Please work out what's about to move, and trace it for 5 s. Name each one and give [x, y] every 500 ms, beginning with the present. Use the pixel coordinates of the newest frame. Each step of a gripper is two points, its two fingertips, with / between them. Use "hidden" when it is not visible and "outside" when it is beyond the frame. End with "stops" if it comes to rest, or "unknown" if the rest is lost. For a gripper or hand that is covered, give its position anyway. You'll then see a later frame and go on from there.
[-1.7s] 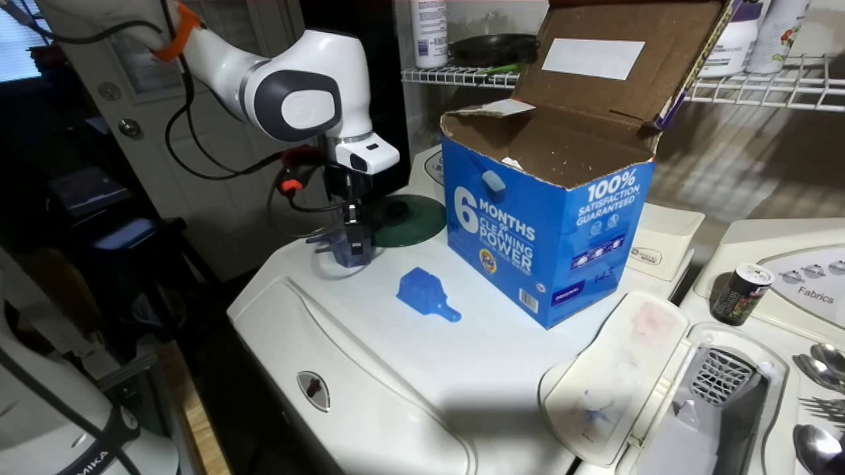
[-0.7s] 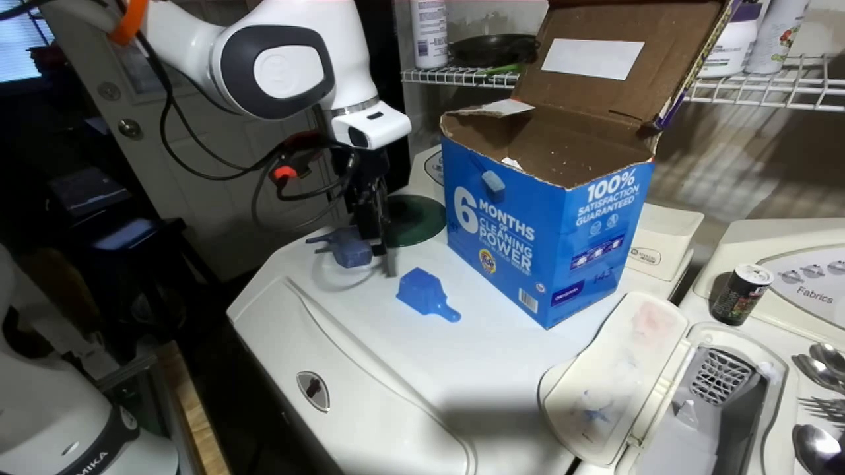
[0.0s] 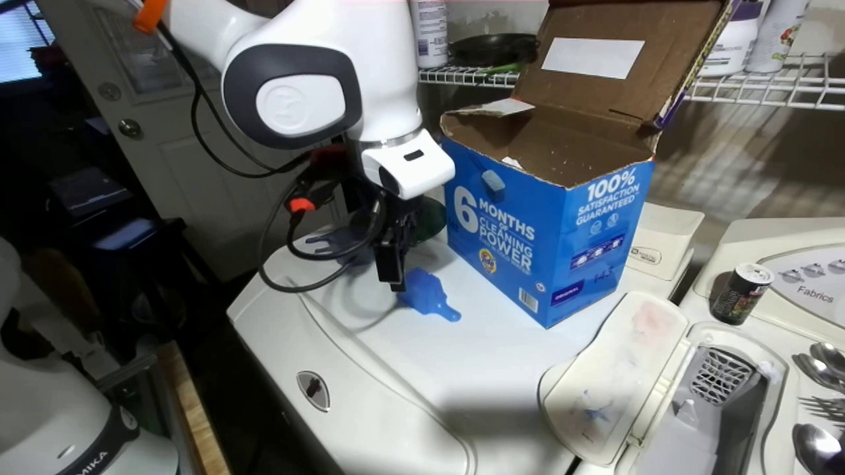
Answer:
translucent blue plastic scoop: [425, 294] [425, 294] [425, 293] [424, 292] [424, 290] [423, 285] [419, 274] [406, 262] [391, 257] [381, 256] [377, 252]
gripper: [401, 288]/[412, 248] [410, 302]/[421, 258] [415, 306]/[427, 264] [421, 307]/[433, 268] [422, 300]/[429, 277] [420, 295]/[426, 274] [417, 285]/[420, 264] [413, 270]/[411, 250] [399, 261]/[394, 241] [389, 261]/[381, 240] [383, 255]/[374, 233]

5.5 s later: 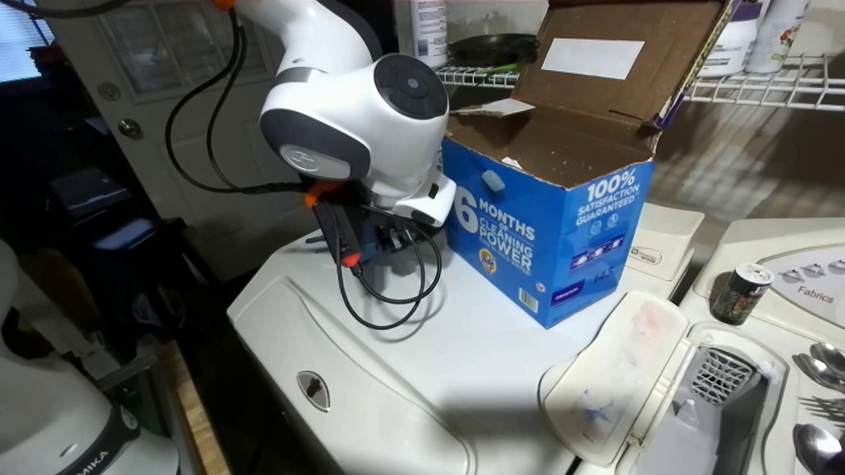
gripper: [380, 249]/[370, 227] [380, 247]/[371, 225] [384, 249]/[375, 226] [390, 253]/[378, 222] [391, 259]/[375, 218] [395, 260]/[379, 223] [395, 267]/[382, 235] [391, 265]/[378, 235] [391, 270]/[380, 240] [391, 271]/[382, 245] [390, 268]/[384, 249]

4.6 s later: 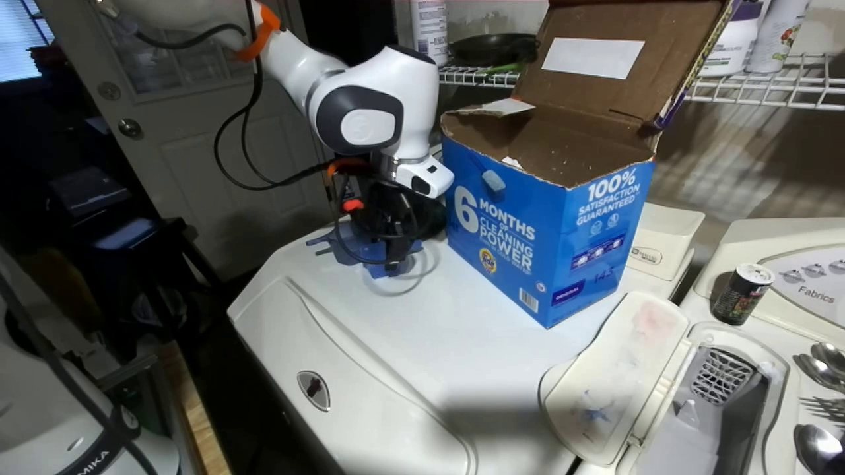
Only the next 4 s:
gripper: [390, 270]/[383, 247] [390, 268]/[384, 250] [389, 266]/[385, 252] [389, 264]/[386, 254] [391, 262]/[388, 254] [391, 268]/[389, 256] [389, 260]/[379, 235] [374, 225]/[359, 204] [360, 198]/[344, 184]

